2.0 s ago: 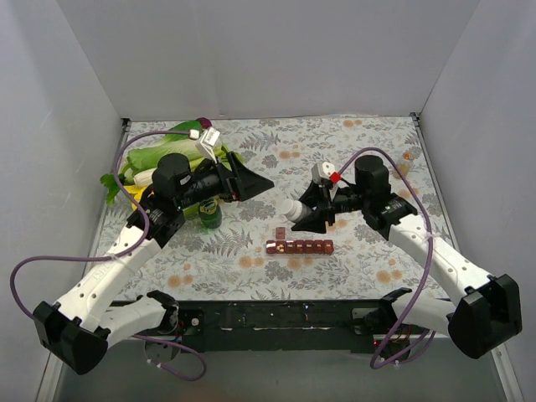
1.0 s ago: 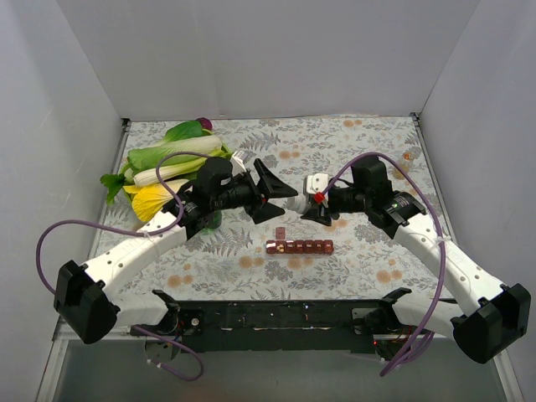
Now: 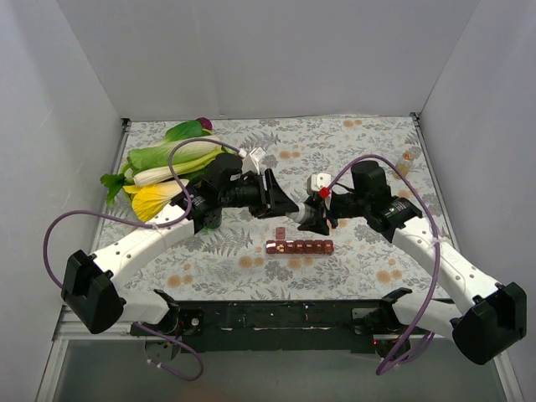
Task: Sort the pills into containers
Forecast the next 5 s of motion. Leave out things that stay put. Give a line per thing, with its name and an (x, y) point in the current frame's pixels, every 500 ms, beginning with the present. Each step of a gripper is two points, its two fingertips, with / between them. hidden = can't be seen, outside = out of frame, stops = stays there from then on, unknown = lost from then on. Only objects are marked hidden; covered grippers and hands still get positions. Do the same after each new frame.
white-capped pill bottle: (301, 214) (298, 224) (297, 223) (300, 218) (306, 213) (307, 212) (307, 212) (307, 212) (309, 222) (305, 222) (303, 222)
robot's left gripper: (291, 212)/(298, 209) (291, 217)/(295, 227) (284, 206)/(296, 232) (258, 190)/(275, 206) (270, 202)/(286, 192) (282, 212)/(296, 194) (293, 213)/(304, 200) (300, 212)/(305, 206) (299, 218)/(305, 220) (293, 200)/(303, 226) (275, 203)/(291, 198)
robot's right gripper: (296, 227)/(297, 209) (292, 241)/(289, 227) (293, 240)/(289, 226) (295, 233)/(293, 215) (303, 225)/(303, 206) (306, 222)/(307, 203) (306, 222)/(307, 203) (306, 223)/(306, 204) (302, 236)/(302, 219) (297, 236)/(294, 221) (298, 237)/(297, 220)

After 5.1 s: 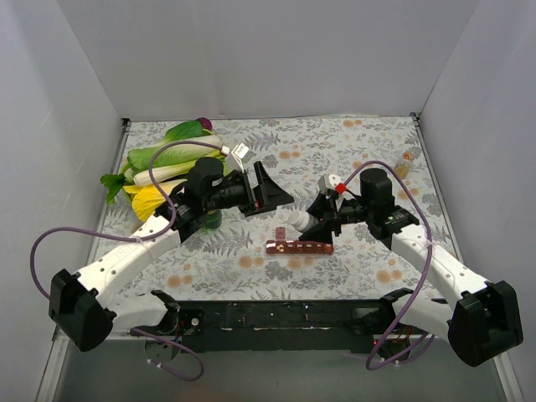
robot's left gripper: (277, 207)/(294, 199) (288, 217)/(302, 210) (294, 213)/(302, 213) (300, 208)/(304, 220) (279, 190)/(295, 196) (292, 221)/(307, 221) (294, 219)/(306, 220) (292, 219)/(308, 219) (295, 220)/(308, 219) (299, 225)/(310, 225) (296, 225)/(307, 224)

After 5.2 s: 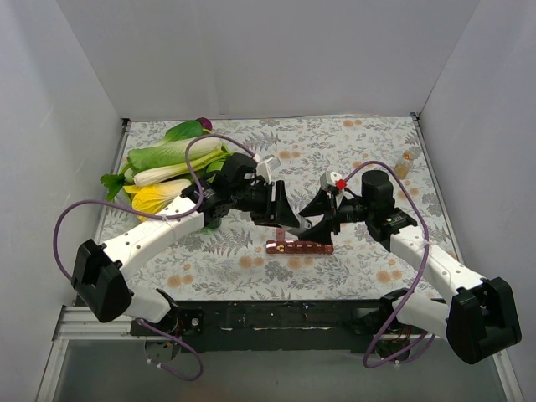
white-capped pill bottle: (298, 224) (259, 240) (230, 250) (228, 255) (229, 254) (233, 254) (241, 253) (246, 253) stops
robot's left gripper: (287, 225)/(298, 224) (251, 238)/(265, 237) (220, 251)/(235, 251) (219, 257)/(234, 256) (217, 257)/(234, 254) (228, 244)/(247, 242) (233, 240)/(253, 239) (258, 223)/(265, 222) (271, 226)/(273, 226) (275, 240)/(277, 239) (276, 252)/(277, 252)
robot's right gripper: (297, 237)/(297, 215) (302, 234)/(307, 208) (315, 256)/(312, 229) (313, 262)/(307, 240) (314, 263)/(308, 241) (312, 264)/(309, 241) (311, 262)/(309, 243) (310, 258)/(309, 245) stops

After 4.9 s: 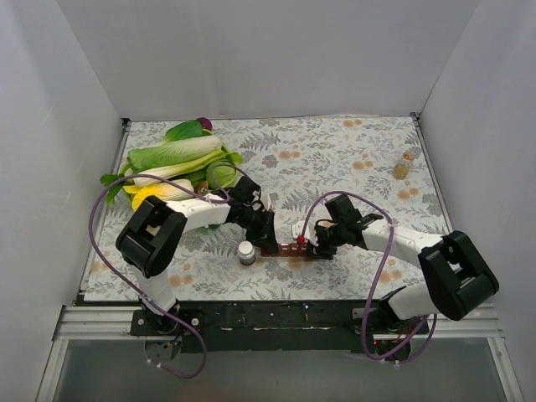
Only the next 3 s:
robot's left gripper: (276, 251)/(278, 251) (280, 234)/(282, 234) (277, 246)/(279, 246) (279, 248)/(281, 248) (276, 244)/(277, 244) (272, 254)/(274, 253) (261, 212)/(277, 212)
robot's right gripper: (309, 256)/(308, 244) (309, 256)/(307, 243) (308, 255)/(307, 242) (308, 255)/(307, 242) (308, 255)/(307, 242) (308, 252)/(308, 239) (310, 255)/(309, 230)

